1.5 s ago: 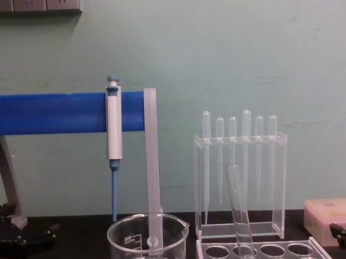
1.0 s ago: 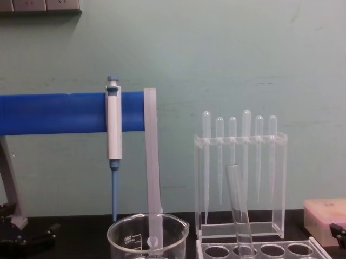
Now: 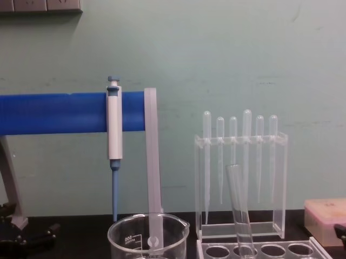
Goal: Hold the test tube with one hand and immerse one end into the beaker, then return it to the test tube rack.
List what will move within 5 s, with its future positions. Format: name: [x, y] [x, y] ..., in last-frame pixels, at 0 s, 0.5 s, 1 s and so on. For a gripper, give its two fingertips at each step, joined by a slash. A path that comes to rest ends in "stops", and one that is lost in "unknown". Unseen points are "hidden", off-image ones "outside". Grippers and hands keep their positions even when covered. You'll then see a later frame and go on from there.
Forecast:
glass test tube: [244, 233] [244, 233] [244, 233] [244, 233] [244, 233] [246, 232] [247, 216] [249, 181] [250, 169] [250, 170] [240, 156]
right gripper: [336, 229]/[345, 221] [286, 215]/[308, 206] [237, 200]/[271, 190] [207, 194]/[242, 185] [199, 191]/[224, 184] [215, 182]/[225, 179] [217, 164]/[228, 161] [220, 121]/[231, 118] [223, 108]/[235, 106] [222, 109]/[234, 107] [212, 97]/[224, 94]

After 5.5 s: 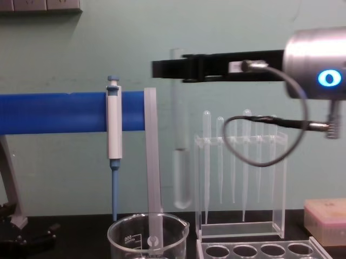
glass test tube: [180, 129] [150, 154] [146, 196] [145, 209] [144, 223] [146, 229] stops
right gripper: [154, 69]/[164, 67] [123, 93]/[134, 92] [118, 140]/[132, 137] [118, 154]/[131, 150] [117, 169]/[131, 163] [119, 175]/[132, 169] stops

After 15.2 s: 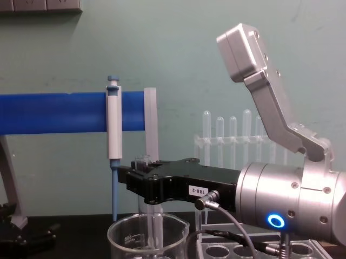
glass test tube: [146, 227] [146, 227] [146, 227] [146, 227] [146, 227] [146, 227] [146, 226] [164, 192] [186, 150] [209, 108] [252, 151]
right gripper: [119, 174]/[132, 168] [119, 174]/[132, 168] [119, 174]/[132, 168] [119, 174]/[132, 168] [119, 174]/[132, 168] [119, 174]/[132, 168] [119, 173]/[132, 167] [136, 136]/[150, 131] [158, 89]/[172, 86] [181, 43]/[195, 40] [223, 87]/[237, 83]

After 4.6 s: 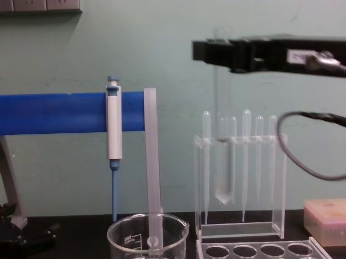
glass test tube: [224, 117] [259, 159] [262, 182] [256, 190] [253, 198] [253, 209] [253, 217] [252, 221] [252, 227] [249, 232] [243, 233]
right gripper: [194, 50]/[209, 47] [231, 96]/[244, 92] [235, 121]/[249, 117] [230, 129]/[243, 125] [227, 139]/[240, 135] [227, 151]/[240, 147] [227, 160]/[240, 155] [226, 164]/[239, 160] [224, 172]/[238, 167] [222, 177]/[240, 170] [217, 174]/[248, 163]

